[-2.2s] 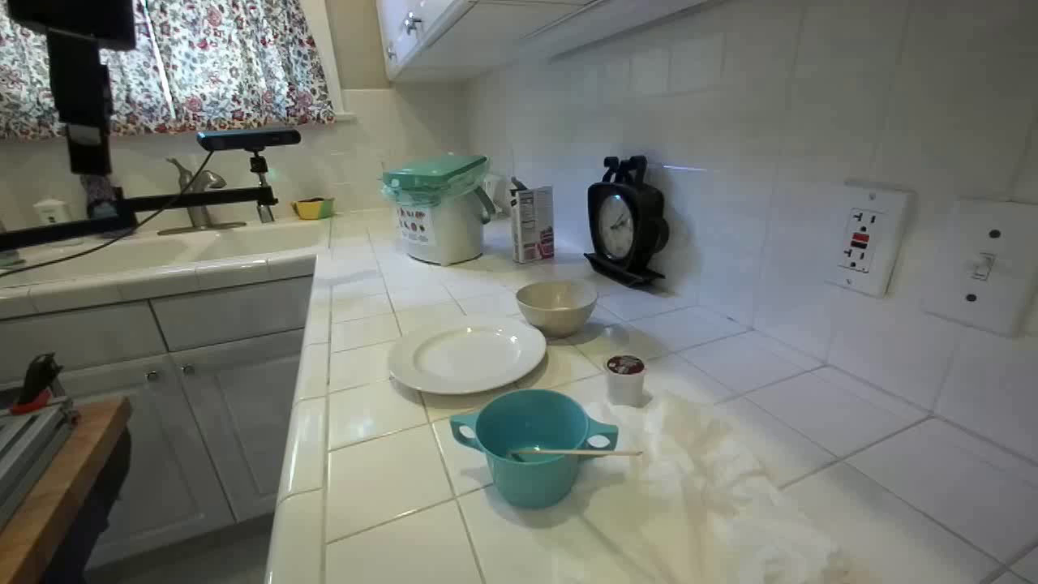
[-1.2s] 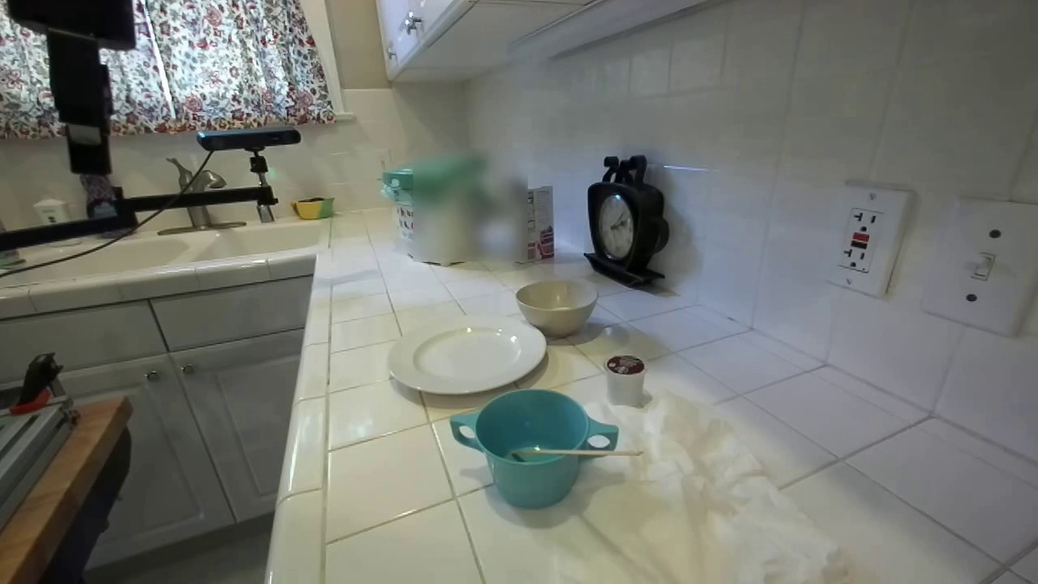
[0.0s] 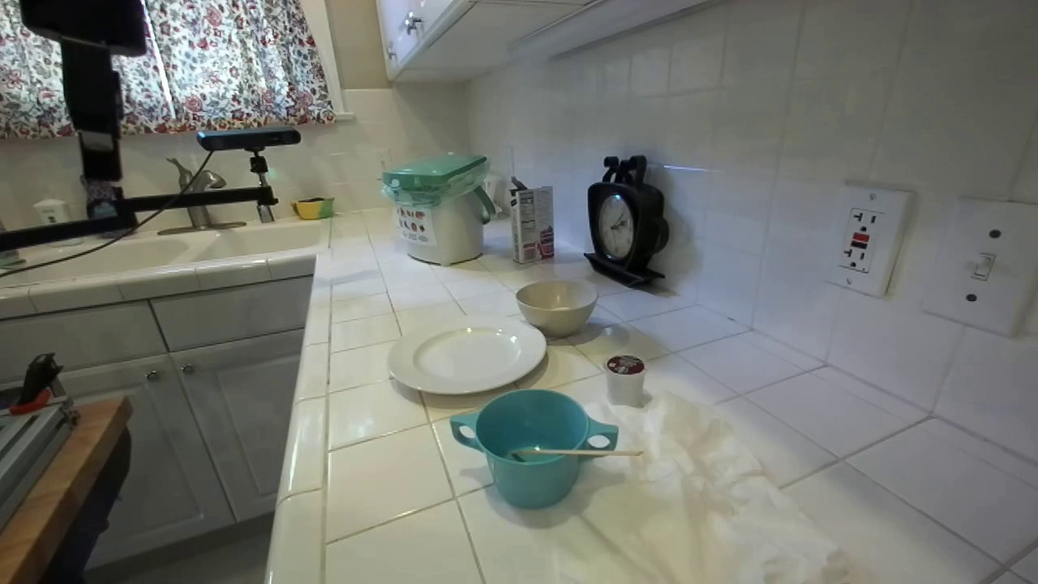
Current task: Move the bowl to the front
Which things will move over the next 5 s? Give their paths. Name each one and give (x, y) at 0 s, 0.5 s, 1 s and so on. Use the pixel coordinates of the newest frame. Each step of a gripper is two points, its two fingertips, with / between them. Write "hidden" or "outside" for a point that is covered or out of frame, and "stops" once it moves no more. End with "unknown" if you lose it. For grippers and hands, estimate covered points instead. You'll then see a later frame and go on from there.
gripper: (105, 178)/(108, 177) (212, 208)/(197, 203) (305, 229)/(277, 223) (388, 237)/(354, 234) (459, 250)/(423, 246) (489, 255)/(452, 252) (489, 255)/(453, 252) (502, 258)/(465, 255) (519, 278)/(482, 273) (528, 283)/(500, 279) (538, 283)/(510, 279)

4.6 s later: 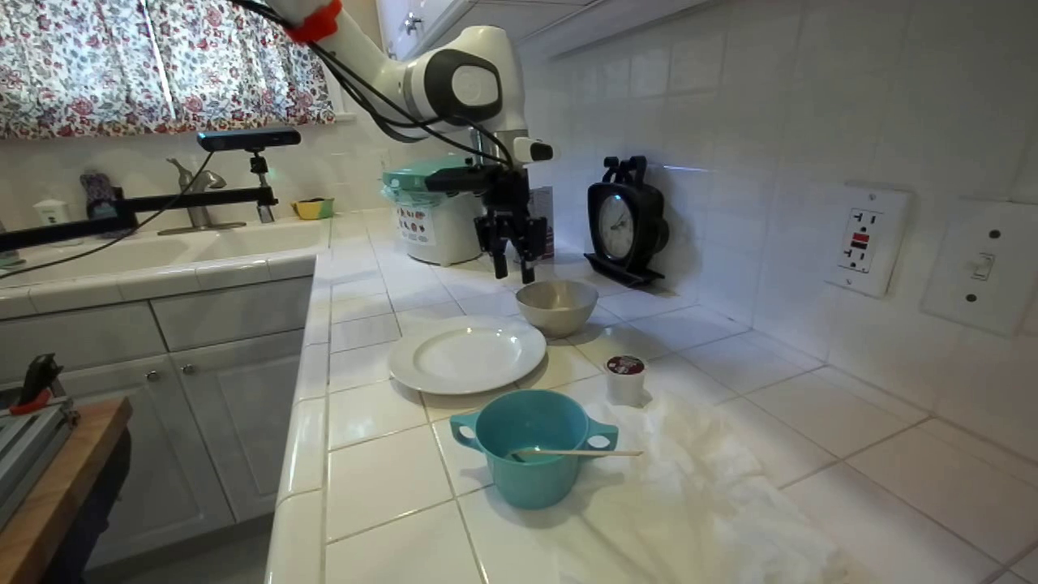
beige bowl: (556, 307) (556, 307) (556, 307) (556, 307) (563, 303) (553, 295) (540, 278) (520, 272) (497, 271) (476, 269) (462, 263)
gripper: (529, 284)/(504, 280) (539, 284)/(512, 280) (538, 292)/(518, 288) (537, 295)/(526, 293) (538, 290)/(535, 290) (530, 282)/(527, 282) (515, 264)/(512, 264) (492, 258)/(488, 259) (472, 256)/(468, 257) (447, 258)/(444, 259) (431, 254)/(427, 255)

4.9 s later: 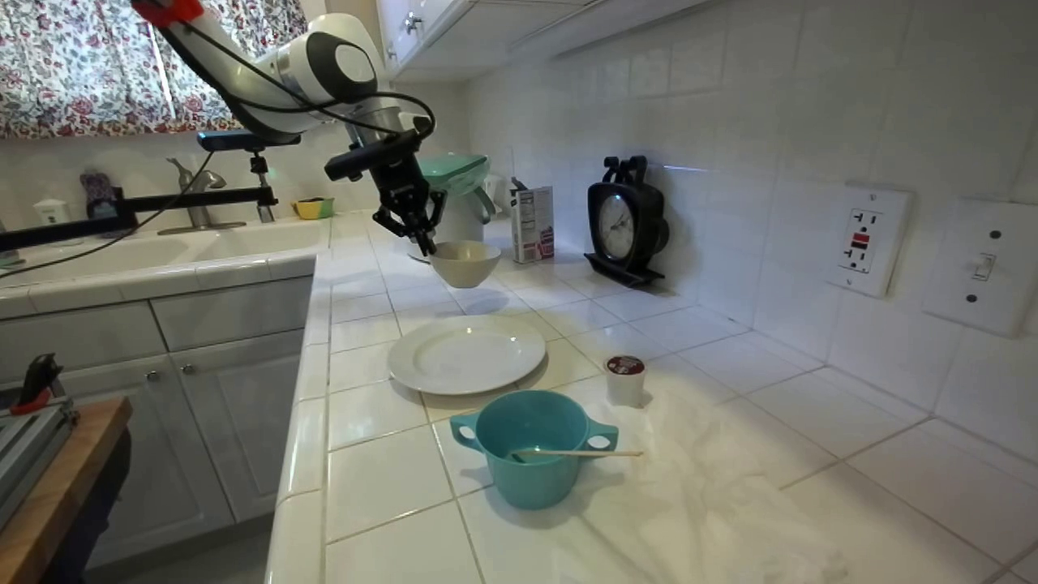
beige bowl: (464, 263) (453, 264) (442, 266) (441, 270) (445, 274) stops
gripper: (433, 254)/(430, 255) (418, 255)/(414, 256) (412, 255)/(408, 257) (410, 265)/(407, 266) (418, 270)/(415, 271) (419, 274)/(416, 275) (428, 266)/(409, 277) (441, 235)/(400, 256) (471, 190)/(420, 208) (464, 183)/(401, 192) (420, 154)/(353, 145)

